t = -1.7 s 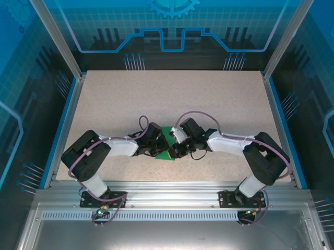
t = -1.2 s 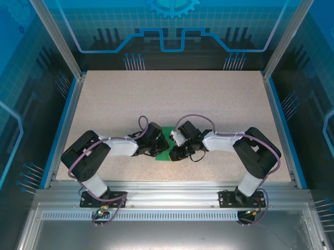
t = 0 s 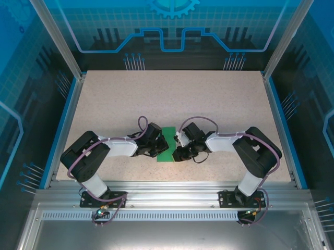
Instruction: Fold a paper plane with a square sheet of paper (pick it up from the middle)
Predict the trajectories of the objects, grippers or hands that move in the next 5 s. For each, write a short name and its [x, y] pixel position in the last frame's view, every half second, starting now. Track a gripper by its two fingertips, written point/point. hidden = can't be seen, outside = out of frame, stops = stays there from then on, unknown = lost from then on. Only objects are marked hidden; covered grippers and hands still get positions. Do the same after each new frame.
robot's left gripper: [167, 148]/[167, 148] [167, 148]/[167, 147] [167, 148]/[167, 147] [167, 142]/[168, 141] [168, 148]/[169, 147] [163, 148]/[164, 147] [160, 145]/[161, 145] [155, 142]/[155, 142] [155, 138]/[157, 136] [165, 148]/[166, 147] [164, 148]/[165, 147]

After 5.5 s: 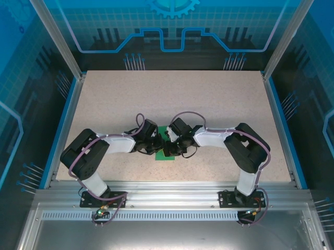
robot's left gripper: [164, 147]/[165, 146] [164, 147]/[165, 146] [165, 147]/[165, 146] [165, 147]/[165, 146] [166, 145]/[168, 144] [170, 151]/[170, 151] [170, 152]/[170, 151] [166, 150]/[167, 150] [156, 144]/[156, 144] [149, 140]/[149, 140] [161, 145]/[162, 145]
robot's right gripper: [165, 155]/[166, 155] [170, 157]/[171, 157] [178, 161]/[180, 161] [173, 155]/[174, 156] stops

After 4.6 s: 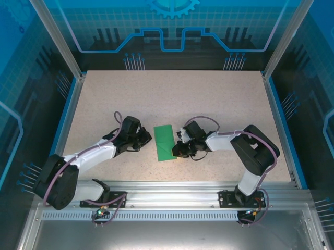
green folded paper sheet: [165, 143] [167, 144] [168, 144] [168, 144] [167, 143] [167, 143] [185, 132] [194, 131] [180, 147] stops
robot's left gripper: [150, 138]/[150, 138] [163, 146]/[163, 146] [164, 149]/[164, 148] [163, 149]/[164, 149] [163, 149]/[164, 149] [163, 148]/[164, 148] [155, 140]/[158, 139] [136, 144]/[140, 141] [129, 148]/[134, 144] [165, 146]/[168, 145] [174, 153]/[176, 152]
robot's right gripper: [173, 155]/[174, 155] [174, 156]/[176, 156] [176, 152]/[181, 153] [174, 150]/[180, 150] [173, 151]/[177, 151] [173, 152]/[175, 152] [190, 138]/[190, 138] [195, 147]/[196, 146] [172, 153]/[180, 150] [194, 149]/[201, 150] [189, 151]/[196, 153]

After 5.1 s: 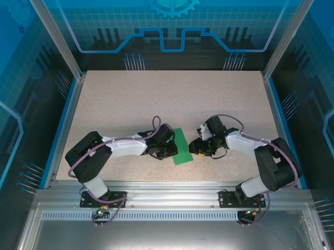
robot's left gripper: [174, 153]/[176, 153] [172, 155]/[174, 155] [172, 154]/[174, 154] [171, 155]/[173, 155] [170, 155]/[172, 155] [170, 156]/[172, 155] [169, 154]/[177, 155] [175, 160]/[185, 167] [179, 159]/[190, 166] [180, 159]/[189, 164] [183, 158]/[183, 158]
robot's right gripper: [189, 152]/[195, 153] [188, 153]/[194, 155] [185, 147]/[192, 149] [185, 148]/[191, 149] [182, 148]/[187, 149] stops

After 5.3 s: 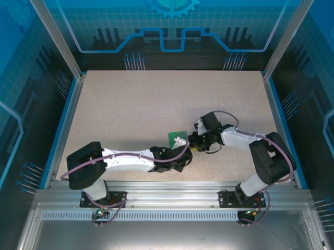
robot's left gripper: [179, 158]/[179, 158] [178, 157]/[178, 157] [175, 155]/[176, 155] [173, 153]/[173, 153] stops
robot's right gripper: [185, 146]/[189, 148] [181, 138]/[183, 138] [181, 142]/[182, 142] [181, 142]/[182, 142] [181, 142]/[182, 142] [180, 142]/[182, 142] [181, 137]/[183, 137] [184, 151]/[185, 151] [178, 153]/[179, 153] [178, 154]/[179, 154] [178, 156]/[180, 156]

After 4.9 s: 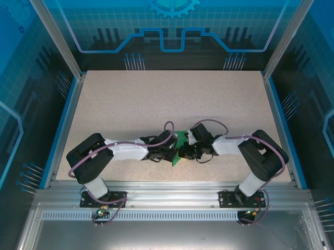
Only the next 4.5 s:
robot's right gripper: [178, 156]/[180, 156] [181, 150]/[182, 150] [185, 148]/[186, 149] [191, 144]/[193, 144] [183, 150]/[184, 151] [179, 157]/[180, 157] [178, 157]/[179, 157] [176, 158]/[178, 159] [176, 158]/[178, 159] [175, 162]/[176, 162]

